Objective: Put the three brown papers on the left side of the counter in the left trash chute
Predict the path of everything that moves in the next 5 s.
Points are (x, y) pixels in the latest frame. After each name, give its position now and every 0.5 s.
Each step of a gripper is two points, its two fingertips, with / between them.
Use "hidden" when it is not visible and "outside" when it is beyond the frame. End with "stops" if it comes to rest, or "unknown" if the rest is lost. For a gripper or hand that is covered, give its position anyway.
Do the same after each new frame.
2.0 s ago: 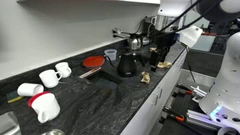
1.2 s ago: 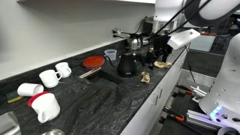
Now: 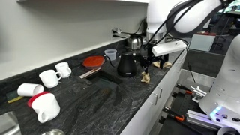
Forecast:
crumpled brown paper: (145, 78) (145, 78) (145, 78) (147, 78) (145, 77) (140, 75) (133, 74) (120, 77) (108, 76) (100, 77) hidden
gripper: (160, 68)/(147, 72) (158, 75)/(145, 78) (158, 78)/(145, 81) (155, 79)/(146, 81) (150, 80)/(148, 80) (145, 78)/(145, 78) (139, 79)/(139, 79) (127, 81)/(127, 81) (112, 77)/(112, 77) (109, 80)/(106, 82) (111, 79)/(105, 83)

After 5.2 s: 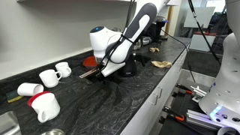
gripper: (111, 79)/(105, 83) (113, 74)/(102, 80) (121, 76)/(111, 82) (130, 72)/(121, 77) (141, 73)/(132, 79) (146, 70)/(136, 75) (154, 68)/(142, 71) (159, 67)/(147, 68) (159, 67)/(147, 69) (158, 68)/(146, 69) (160, 68)/(148, 70)

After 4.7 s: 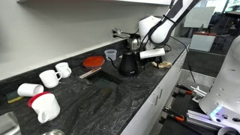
long crumpled brown paper: (162, 65) (162, 65) (162, 65) (162, 65) (162, 64) (159, 63) (157, 62) (158, 61) (160, 59) (157, 60) (153, 59)
gripper: (157, 68)/(145, 69) (164, 67)/(151, 69) (169, 62)/(156, 61) (161, 62)/(151, 60) (158, 64)/(150, 62) (154, 64)/(150, 62) (151, 64)/(151, 64) (151, 64)/(150, 64) (153, 59)/(153, 59) (152, 60)/(152, 60) (150, 59)/(150, 59)

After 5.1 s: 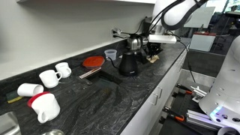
long crumpled brown paper: (153, 59) (152, 59) (146, 63) (126, 71) (105, 80) (101, 80) (105, 87) hidden hidden hidden hidden
gripper: (150, 59)/(149, 59) (149, 60)/(149, 60) (145, 62)/(145, 62) (124, 71)/(124, 71) (101, 84)/(101, 84) (99, 82)/(99, 82) (104, 79)/(101, 79) (108, 74)/(97, 75) (119, 70)/(106, 72) (125, 66)/(111, 67) (136, 60)/(122, 60)

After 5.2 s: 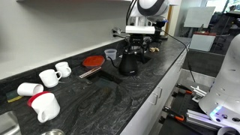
gripper: (142, 56)/(129, 55) (156, 48)/(144, 45) (157, 47)/(145, 44) (155, 46)/(144, 43) (152, 45)/(144, 41) (152, 45)/(143, 41) (149, 47)/(141, 43) (142, 48)/(135, 43) (138, 52)/(131, 48) (138, 56)/(130, 53) (136, 58)/(127, 55)

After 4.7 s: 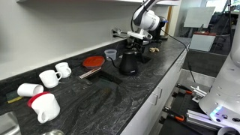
small crumpled brown paper: hidden hidden hidden hidden hidden hidden (137, 48) (142, 42) (141, 42) (128, 55) (125, 60)
gripper: (138, 57)/(130, 54) (134, 59)/(126, 55) (134, 61)/(126, 57) (134, 62)/(127, 59) (131, 61)/(129, 60) (131, 55)/(131, 55) (139, 46)/(139, 46) (146, 40)/(146, 40) (140, 38)/(140, 38) (127, 54)/(127, 54) (124, 56)/(124, 56)

